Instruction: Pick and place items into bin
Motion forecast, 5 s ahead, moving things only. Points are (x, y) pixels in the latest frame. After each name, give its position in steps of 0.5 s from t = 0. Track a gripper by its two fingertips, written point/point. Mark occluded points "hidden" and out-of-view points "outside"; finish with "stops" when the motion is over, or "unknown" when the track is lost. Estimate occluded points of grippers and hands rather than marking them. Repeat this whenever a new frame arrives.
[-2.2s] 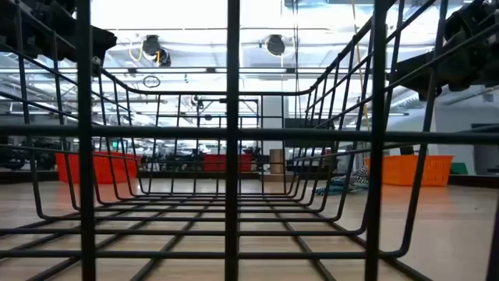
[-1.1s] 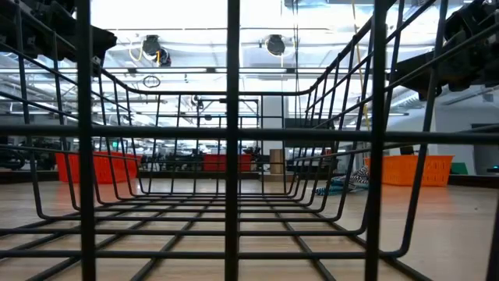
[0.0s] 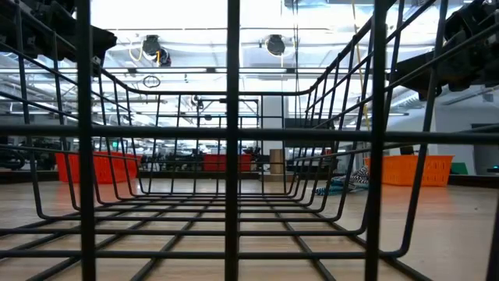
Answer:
black-and-white braided cable: (354, 179) (354, 179) (354, 179) (354, 179) (354, 179) (354, 179) (354, 179) (348, 181) (342, 184) (298, 175) (283, 142)
teal cable: (337, 187) (337, 187) (337, 187) (337, 187) (337, 187) (337, 187) (337, 187) (330, 187) (324, 187) (309, 186) (306, 186)
robot's left gripper: (117, 41)/(113, 38) (116, 41)/(113, 38) (116, 41)/(113, 38) (117, 33)/(114, 30) (117, 33)/(114, 28) (118, 23)/(115, 19) (119, 8)/(115, 4) (119, 11)/(115, 6) stops
robot's right gripper: (396, 85)/(388, 92) (396, 82)/(389, 94) (386, 78)/(385, 95) (391, 60)/(385, 80) (353, 63)/(354, 83) (343, 132)/(357, 146) (346, 159)/(361, 170) (342, 178)/(357, 187) (334, 176)/(347, 183) (318, 164)/(318, 165) (287, 140)/(287, 140)

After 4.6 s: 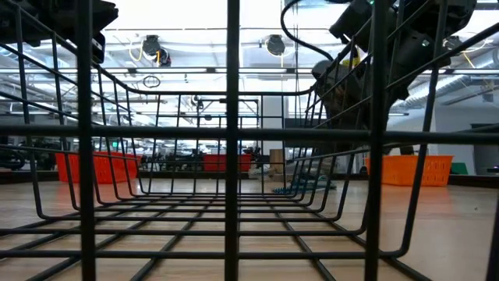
black-and-white braided cable: (287, 173) (282, 134) (251, 87) (232, 57) (232, 52) (235, 52) (237, 54) (237, 56) (220, 63) (178, 78) (139, 92)
robot's left gripper: (119, 12)/(115, 8) (119, 14)/(115, 10) (125, 23)/(123, 18) (145, 39)/(141, 21) (179, 55)/(178, 32) (214, 40)/(215, 18) (221, 48)/(222, 37) (223, 40)/(223, 39) (219, 46)/(219, 46) (174, 59)/(174, 58) (138, 70)/(138, 70)
robot's right gripper: (311, 159)/(311, 160) (280, 132)/(280, 132) (256, 86)/(256, 86) (250, 63)/(250, 63) (250, 58)/(250, 58) (250, 60)/(250, 60) (249, 58)/(249, 58) (249, 58)/(249, 58) (248, 35)/(249, 46) (247, 14)/(249, 31) (247, 11)/(249, 27)

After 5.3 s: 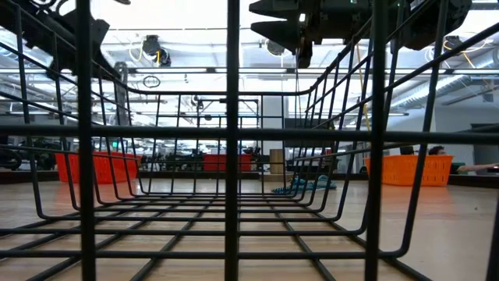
black-and-white braided cable: (122, 100) (108, 134) hidden hidden hidden hidden hidden hidden hidden hidden hidden
teal cable: (306, 186) (306, 186) (306, 186) (306, 186) (306, 186) (306, 186) (302, 185) (288, 176) (269, 146) (246, 107) (233, 84)
robot's left gripper: (121, 81)/(121, 81) (109, 98)/(110, 98) (140, 67)/(142, 61) (153, 75)/(156, 55) (162, 91)/(166, 70) (167, 79)/(167, 55) (166, 77)/(165, 56) (166, 77)/(166, 56) (165, 83)/(167, 67) (176, 67)/(179, 49) (205, 76)/(211, 57)
robot's right gripper: (247, 11)/(249, 27) (247, 9)/(249, 25) (247, 9)/(248, 23) (256, 52)/(254, 64) (320, 105)/(319, 107) (326, 166)/(323, 162) (322, 180)/(319, 177) (321, 194)/(321, 193) (285, 149)/(286, 149) (259, 107)/(259, 107) (257, 101)/(257, 101)

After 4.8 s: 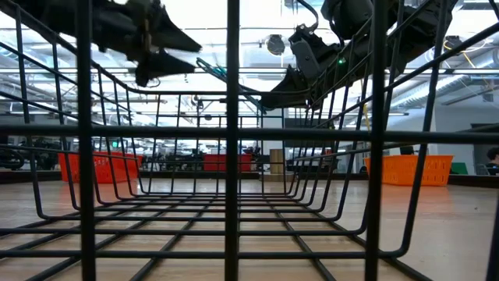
teal cable: (232, 84) (235, 83) (237, 83) (224, 81) (183, 83) (135, 98) (120, 115) (113, 131) hidden hidden hidden
robot's left gripper: (198, 69)/(202, 49) (214, 68)/(217, 48) (215, 60)/(215, 59) (209, 63)/(210, 62) (166, 66)/(166, 66) (131, 79)/(132, 78) (107, 102)/(109, 102) (114, 104)/(117, 104) (135, 97)/(144, 91) (164, 56)/(167, 44) (161, 39)/(160, 23)
robot's right gripper: (258, 105)/(258, 105) (256, 100)/(256, 100) (255, 97)/(255, 97) (252, 94)/(256, 100) (256, 104)/(264, 110) (254, 98)/(261, 104) (253, 95)/(260, 102) (253, 96)/(260, 102) (257, 106)/(263, 110) (296, 114)/(300, 122) (377, 96)/(379, 121)

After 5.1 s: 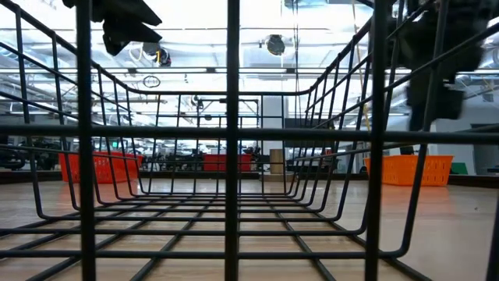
white USB charger: hidden hidden hidden hidden hidden (471, 133) (378, 60) (271, 16) (227, 66) (222, 128) (230, 173)
robot's left gripper: (162, 40)/(161, 25) (176, 59)/(175, 44) (181, 50)/(180, 34) (185, 44)/(183, 27) (185, 44)/(183, 27) (185, 44)/(183, 27) (186, 45)/(184, 29) stops
robot's right gripper: (406, 103)/(409, 128) outside outside outside outside outside (345, 62)/(348, 73) (256, 15)/(257, 31) (193, 51)/(198, 65) (196, 97)/(203, 109) (192, 62)/(200, 83)

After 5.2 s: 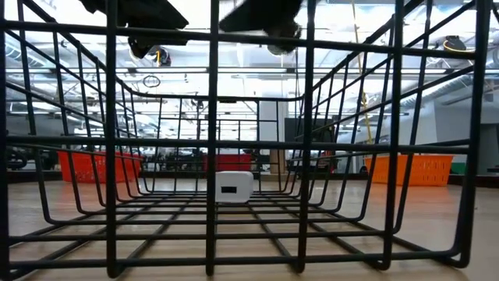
robot's left gripper: (188, 40)/(186, 25) (187, 37)/(184, 21) (185, 36)/(182, 19) (187, 34)/(184, 17) (187, 34)/(184, 17) (187, 34)/(184, 17) (187, 33)/(184, 16) (187, 33)/(184, 16) (187, 33)/(184, 16) (191, 27)/(187, 10) (192, 25)/(189, 8)
robot's right gripper: outside/(214, 27) outside/(409, 6) outside outside outside outside outside outside outside outside outside

